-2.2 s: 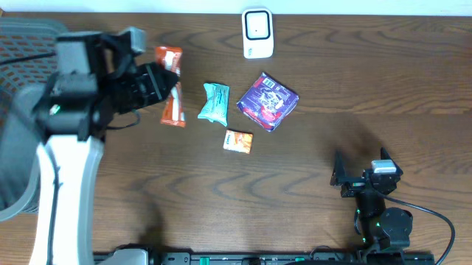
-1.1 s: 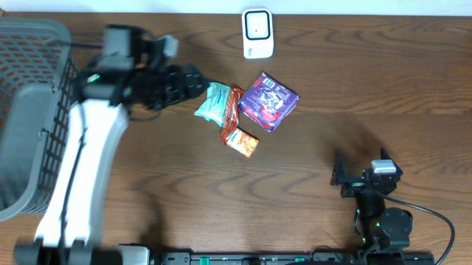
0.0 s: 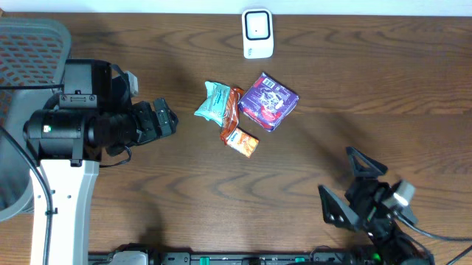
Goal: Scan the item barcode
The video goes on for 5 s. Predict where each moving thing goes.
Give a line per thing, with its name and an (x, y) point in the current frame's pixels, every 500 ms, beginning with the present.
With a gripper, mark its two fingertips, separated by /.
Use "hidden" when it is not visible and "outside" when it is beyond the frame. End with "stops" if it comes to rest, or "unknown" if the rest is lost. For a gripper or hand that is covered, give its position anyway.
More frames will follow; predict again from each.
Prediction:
right gripper: (320, 185)/(348, 147) (315, 163)/(343, 131) (274, 153)/(298, 128) (240, 162)/(261, 141) (237, 153)/(249, 147) (236, 165)/(246, 158) (235, 166)/(246, 158) (234, 165)/(243, 158) (242, 153)/(250, 148) (256, 134)/(264, 133) (271, 115)/(278, 118)

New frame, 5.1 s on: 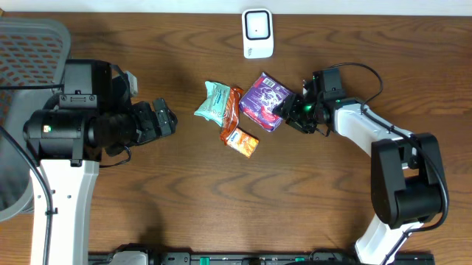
purple and pink package: (268, 102) (291, 95) (316, 93) (332, 104) (309, 104) (288, 109) (277, 114) (276, 114) (271, 96) (261, 48) (267, 16)
right gripper: (274, 111)/(280, 115) (292, 105)/(297, 106) (310, 103)/(315, 102) (315, 114)/(321, 112) (290, 119)/(297, 116) (283, 103)/(289, 104) (283, 94)/(289, 98) (282, 107)/(288, 110) (275, 99)/(280, 102) (265, 53)/(270, 57) (271, 22)/(275, 27)

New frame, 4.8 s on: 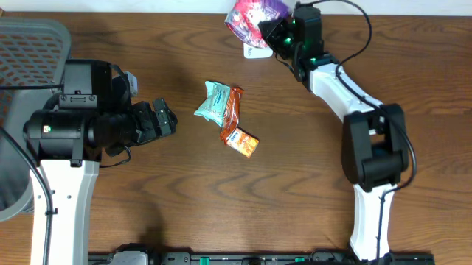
purple and pink package: (256, 19) (282, 13) (395, 26) (440, 80) (445, 82) stops
right gripper: (259, 26)/(263, 31) (289, 16)/(293, 21) (394, 22)/(398, 27) (429, 44)/(441, 65) (374, 48)/(396, 71) (263, 98)/(279, 96) (253, 119)/(266, 120) (244, 141)/(253, 144) (240, 138)/(251, 145) (240, 144)/(249, 150) (235, 148)/(244, 152)

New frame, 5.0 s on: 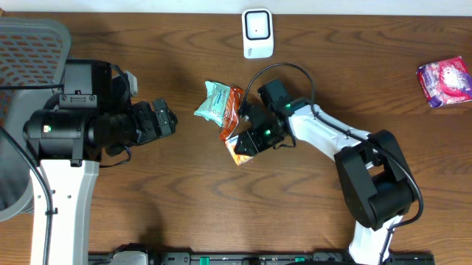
small orange pack: (240, 149) (240, 149) (239, 150) (236, 144) (226, 126) hidden hidden hidden hidden hidden (414, 95)
right gripper: (235, 149)/(243, 153) (239, 137)/(247, 141) (237, 145)/(244, 149) (235, 141)/(240, 144) (225, 122)/(229, 124) (239, 73)/(244, 74) (253, 21)/(257, 21) (254, 18)/(259, 18) (284, 26)/(291, 26) (341, 49)/(355, 52) (352, 70)/(371, 73)

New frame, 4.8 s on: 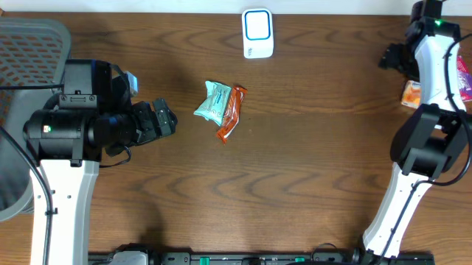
red-orange snack bar: (232, 113) (232, 113) (232, 113) (232, 113) (232, 113) hidden hidden (249, 99) (260, 99) (266, 121) (263, 121)
right gripper: (380, 65)/(398, 69) (298, 81)/(316, 82) (216, 96)/(233, 94) (215, 114)/(237, 111) (215, 130)/(236, 125) (216, 139)/(236, 134) (222, 139)/(232, 137) (240, 125)/(246, 125) (261, 117)/(266, 119) (275, 137)/(283, 141) (264, 121)/(277, 122)

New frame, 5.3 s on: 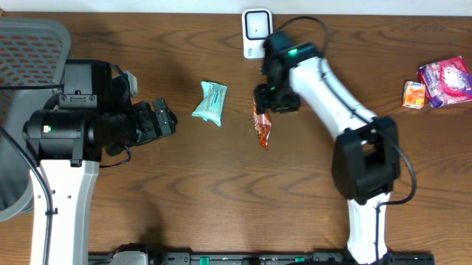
red-orange snack bar: (262, 121) (262, 121) (262, 121) (263, 121) (258, 112) (251, 103) (236, 91) (238, 36) (251, 26) (267, 25) (282, 19)
right gripper: (257, 112)/(273, 110) (238, 121)/(261, 119) (243, 124)/(265, 120) (255, 123)/(263, 121) (251, 112)/(257, 112) (244, 99)/(249, 102) (228, 88)/(232, 91) (232, 31)/(236, 33) (246, 21)/(250, 23) (263, 19)/(268, 21) (279, 12)/(283, 14)

